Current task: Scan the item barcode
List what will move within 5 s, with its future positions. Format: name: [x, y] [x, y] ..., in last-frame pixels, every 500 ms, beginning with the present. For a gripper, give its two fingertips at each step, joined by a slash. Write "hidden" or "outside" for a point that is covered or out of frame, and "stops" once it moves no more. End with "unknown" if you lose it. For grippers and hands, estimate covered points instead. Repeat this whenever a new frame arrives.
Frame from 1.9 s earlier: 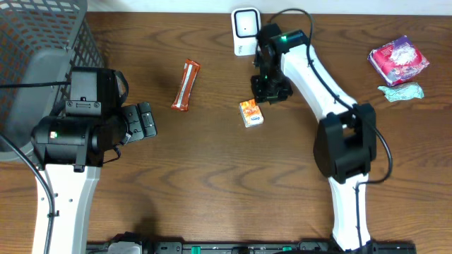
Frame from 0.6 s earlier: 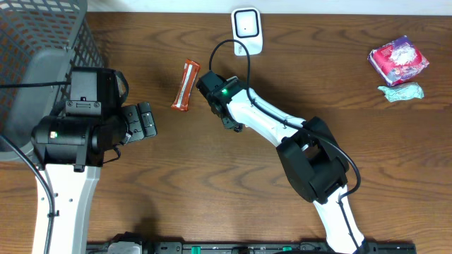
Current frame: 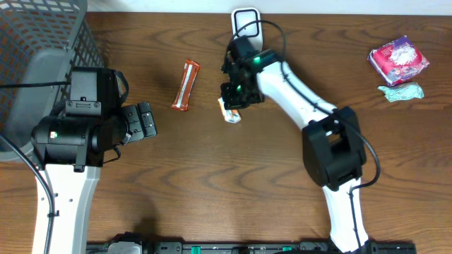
small orange and white box: [230, 109] [213, 106] [218, 108] [224, 111] [230, 113] stops
robot's right gripper: [226, 107]/[226, 107] [214, 103]/[214, 103] [226, 109]/[227, 110] [253, 106]/[261, 110] [253, 99]/[269, 102] [232, 106]/[261, 105] [228, 111]/[257, 106] [228, 110]/[258, 105] [228, 110]/[258, 105] [228, 110]/[258, 105] [221, 103]/[247, 100]

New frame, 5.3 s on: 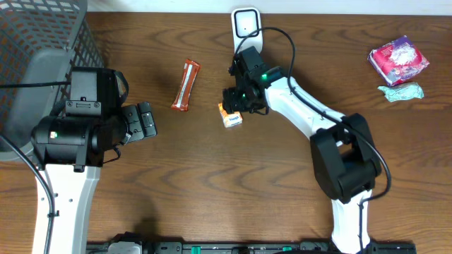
small orange and white box: [230, 113] [232, 114] [229, 106] [236, 83] [255, 34] hidden hidden hidden hidden hidden [435, 95]
robot's right gripper: [224, 107]/[240, 105] [227, 113]/[241, 113] [229, 115]/[229, 116] [242, 80]/[242, 80] [257, 39]/[257, 39] [256, 10]/[256, 10] [254, 20]/[254, 20] [256, 26]/[256, 26] [279, 27]/[279, 27] [388, 51]/[389, 51] [444, 85]/[444, 85]

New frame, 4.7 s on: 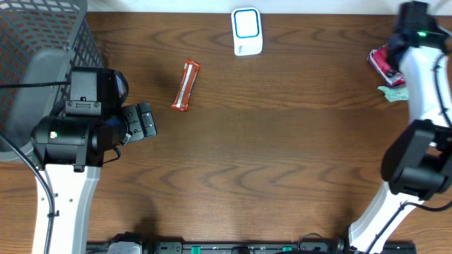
small orange and white box: hidden [435, 95] [421, 103] [407, 111] [407, 111] [407, 111] hidden [407, 111] stops
robot's right gripper: [419, 69]/[419, 69] [446, 92]/[447, 92] [431, 100]/[431, 101] [407, 101]/[416, 114] [427, 77]/[439, 96] [383, 44]/[400, 61] [303, 38]/[324, 48] [232, 49]/[255, 53] [183, 76]/[205, 77] [176, 92]/[197, 92] [174, 91]/[193, 89]

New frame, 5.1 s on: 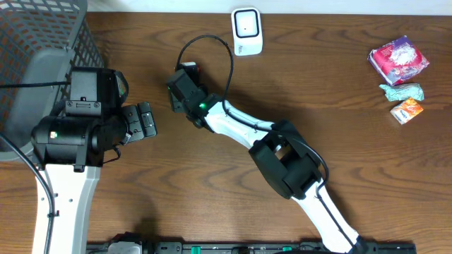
red candy bar: [188, 87] hidden [215, 111] [220, 113] [220, 113] [220, 113] [220, 113] [229, 106] [223, 106] [232, 108] [238, 109]
robot's right gripper: [175, 93]/[193, 90] [187, 97]/[193, 96] [215, 117]/[222, 115] [211, 107]/[227, 100] [208, 116]/[224, 105] [209, 118]/[223, 108] [213, 119]/[224, 111] [224, 113]/[224, 113] [218, 105]/[218, 105] [225, 110]/[226, 111] [255, 102]/[265, 106]

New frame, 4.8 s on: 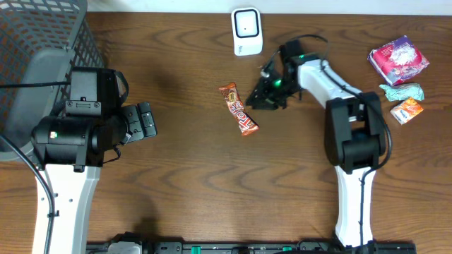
red candy bar: [238, 109] [238, 109] [238, 106] [237, 101] [237, 95] hidden hidden [295, 17] [400, 92] [407, 105] [415, 118]
robot's right gripper: [247, 104]/[252, 107] [246, 101]/[259, 101] [223, 112]/[237, 104] [234, 117]/[239, 114] [234, 95]/[234, 95] [250, 30]/[250, 30] [251, 33]/[251, 33] [317, 43]/[317, 43] [407, 80]/[407, 80] [427, 102]/[427, 102] [433, 116]/[433, 116]

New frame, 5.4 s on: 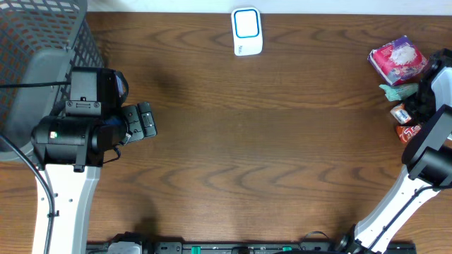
robot's right gripper: [420, 121]/[424, 125] [421, 103]/[430, 111] [448, 56]/outside [368, 83]/[406, 106] [338, 148]/[377, 159] [335, 162]/[374, 174] [335, 167]/[374, 179] [322, 160]/[361, 157] [314, 158]/[352, 150] [313, 150]/[350, 140] [320, 145]/[358, 140]

